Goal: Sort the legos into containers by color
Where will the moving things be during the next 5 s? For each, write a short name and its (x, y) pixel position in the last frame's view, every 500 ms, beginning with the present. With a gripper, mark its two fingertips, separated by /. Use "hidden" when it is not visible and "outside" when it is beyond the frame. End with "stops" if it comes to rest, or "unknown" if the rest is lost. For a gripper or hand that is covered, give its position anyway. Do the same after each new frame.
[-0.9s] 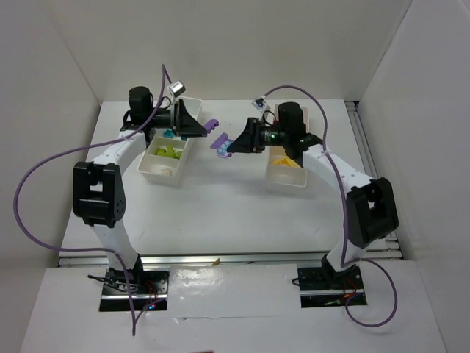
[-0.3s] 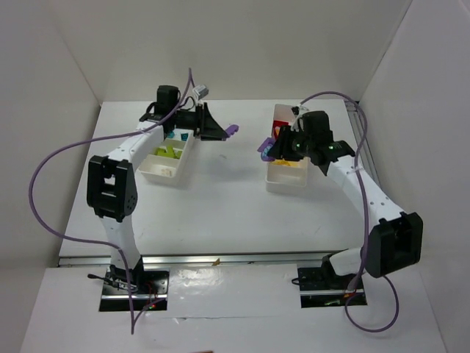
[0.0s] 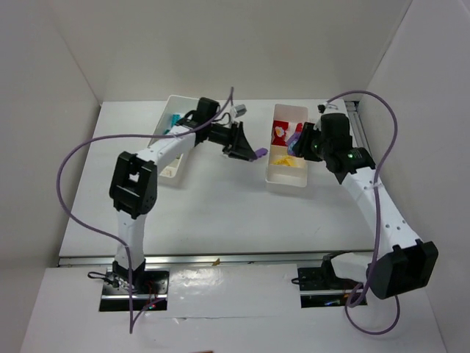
purple flat lego brick: (259, 154) (275, 169) (281, 177) (281, 179) (281, 179) (281, 179) (281, 179) (281, 179) (279, 179) stops
purple curved lego brick: (293, 138) (312, 135) (305, 130) (275, 129) (247, 135) (243, 137) (236, 136) (237, 140) (256, 150) (274, 162) (275, 171)
purple lego piece with blue pattern: (295, 147) (312, 144) (306, 140) (279, 139) (255, 143) (251, 145) (263, 149) (283, 160) (292, 175) (293, 181) (292, 182)
robot's left gripper: (253, 160)/(256, 158) (280, 171)/(286, 169) (275, 169)/(286, 166) (232, 140)/(234, 136) (240, 132)/(240, 132) (248, 139)/(247, 139) (234, 134)/(234, 133) (242, 143)/(244, 141) (258, 150)/(261, 148) (285, 164)/(289, 163) (282, 168)/(292, 165)
robot's right gripper: (294, 148)/(303, 149) (316, 142)/(325, 145) (318, 142)/(327, 145) (273, 138)/(279, 139) (254, 145)/(256, 145) (253, 145)/(255, 145) (265, 146)/(269, 146) (286, 155)/(293, 157) (284, 170)/(299, 173) (311, 144)/(332, 149) (326, 142)/(347, 150)

